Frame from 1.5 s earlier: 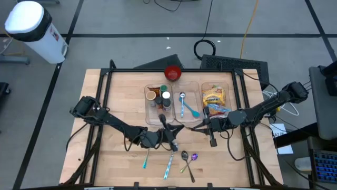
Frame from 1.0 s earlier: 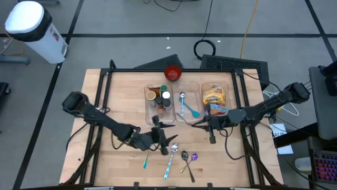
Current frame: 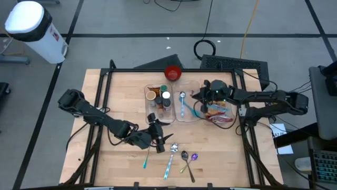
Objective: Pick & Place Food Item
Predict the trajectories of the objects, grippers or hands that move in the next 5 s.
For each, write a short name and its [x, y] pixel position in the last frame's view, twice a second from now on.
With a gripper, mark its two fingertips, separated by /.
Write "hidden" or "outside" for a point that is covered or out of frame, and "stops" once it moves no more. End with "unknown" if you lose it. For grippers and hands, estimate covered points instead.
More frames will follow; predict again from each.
iridescent spoon with green handle: [192, 97] [190, 99] [188, 101] stops
iridescent spoon with teal handle: [147, 153] [147, 153] [147, 153] [147, 153] [147, 153] [147, 153] [147, 153] [147, 153] [147, 154] [147, 152] [156, 142]
robot's left gripper: [171, 124]/[174, 133] [171, 124]/[173, 134] [171, 125]/[173, 135] [162, 136]/[163, 145] [151, 132]/[153, 140] [145, 130]/[147, 136] [145, 132]/[147, 138] [150, 137]/[151, 144] [151, 139]/[152, 142] [153, 141]/[153, 142] [160, 131]/[160, 131]
robot's right gripper: [192, 96]/[192, 96] [190, 99]/[191, 97] [191, 111]/[191, 104] [208, 146]/[202, 139] [209, 148]/[203, 141] [209, 148]/[203, 141] [209, 148]/[203, 141] [209, 148]/[203, 141] [209, 148]/[203, 141] [209, 148]/[203, 141] [202, 141]/[198, 134]

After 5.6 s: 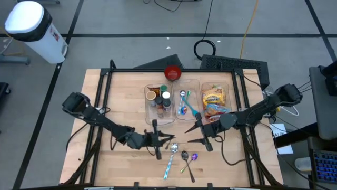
iridescent spoon with teal handle: [170, 141] [171, 139] [172, 137] [173, 136] [173, 138] [181, 131] [188, 118] [191, 105] [192, 105] [192, 108] [191, 107]
robot's left gripper: [175, 136]/[175, 136] [178, 137]/[178, 137] [178, 135]/[178, 136] [178, 130]/[178, 130] [178, 131]/[179, 132] [177, 130]/[179, 138] [175, 128]/[178, 140] stops
robot's right gripper: [188, 141]/[185, 133] [181, 139]/[179, 131] [179, 138]/[177, 131] [177, 136]/[176, 130] [177, 133]/[177, 133] [178, 133]/[178, 133] [192, 109]/[192, 109] [198, 94]/[198, 94] [196, 97]/[196, 97] [196, 100]/[196, 100] [194, 103]/[194, 103]

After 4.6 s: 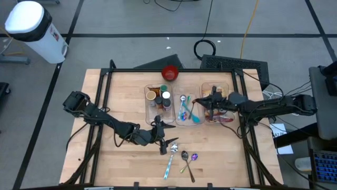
large silver spoon: [171, 160] [171, 160] [171, 160] [171, 160] [171, 160] [171, 160] [170, 161] [168, 160] [167, 150] [176, 133] [175, 131]
robot's left gripper: [176, 127]/[179, 137] [176, 127]/[179, 137] [176, 127]/[179, 137] [176, 127]/[179, 137] [174, 143]/[174, 154] [174, 138]/[176, 146] [173, 141]/[174, 149] [173, 148]/[173, 149] [175, 144]/[175, 144] [179, 128]/[179, 128] [177, 125]/[177, 125]
robot's right gripper: [196, 99]/[196, 99] [194, 103]/[194, 103] [193, 103]/[194, 99] [193, 110]/[194, 102] [199, 134]/[196, 124] [197, 131]/[196, 122] [197, 131]/[196, 122] [197, 131]/[196, 122] [197, 131]/[196, 122] [195, 125]/[195, 116] [189, 127]/[189, 119]

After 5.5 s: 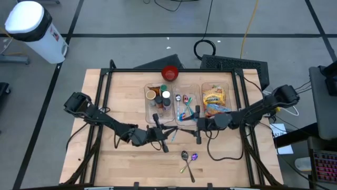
large silver spoon: [175, 133] [175, 133] [178, 135] [182, 123] [186, 112] [189, 104] [191, 104] [193, 105] stops
robot's left gripper: [178, 127]/[178, 127] [178, 127]/[178, 127] [178, 126]/[179, 131] [163, 134]/[163, 146] [156, 128]/[157, 139] [157, 123]/[158, 133] stops
robot's right gripper: [180, 129]/[180, 120] [179, 127]/[179, 126] [179, 127]/[179, 127] [187, 129]/[187, 129] [196, 104]/[196, 104] [189, 91]/[189, 91] [191, 90]/[191, 90] [192, 92]/[192, 92] [192, 95]/[192, 95] [194, 90]/[195, 88] [192, 93]/[194, 89]

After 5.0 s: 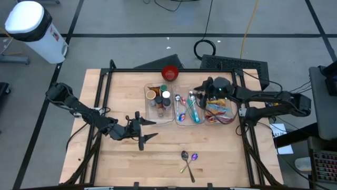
robot's left gripper: [157, 123]/[158, 133] [159, 123]/[162, 131] [180, 146]/[180, 156] [182, 146]/[182, 155] [182, 150]/[182, 156] [183, 148]/[184, 154] [182, 150]/[182, 155] [183, 149]/[183, 149] [183, 148]/[183, 148] [189, 146]/[189, 149] [186, 149]/[185, 156]
robot's right gripper: [192, 93]/[194, 89] [201, 141]/[197, 135] [210, 154]/[206, 148] [210, 154]/[206, 148] [210, 154]/[206, 148] [210, 154]/[206, 149] [210, 154]/[206, 149] [210, 154]/[206, 149] [210, 154]/[206, 149] [210, 154]/[206, 149] [204, 157]/[202, 152]

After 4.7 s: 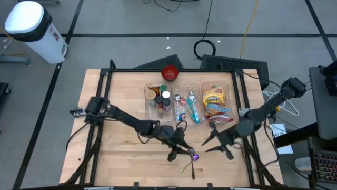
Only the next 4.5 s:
black metal spoon: [192, 163] [192, 163] [192, 163] [191, 164] [191, 164] [191, 164] [191, 164] [196, 162] [198, 159] [196, 157]
robot's left gripper: [190, 149]/[189, 154] [185, 152]/[184, 158] [185, 152]/[184, 158] [185, 150]/[184, 157] [185, 150]/[184, 157] [185, 150]/[184, 157] [185, 150]/[184, 157] [185, 150]/[184, 157] [185, 150]/[184, 157] [188, 151]/[187, 157]
robot's right gripper: [206, 152]/[203, 146] [199, 157]/[198, 152] [194, 152]/[194, 144] [192, 153]/[192, 146] [191, 153]/[191, 147] [190, 153]/[189, 147] [189, 154]/[188, 148] [188, 151]/[188, 151] [186, 156]/[186, 156] [186, 151]/[186, 151]

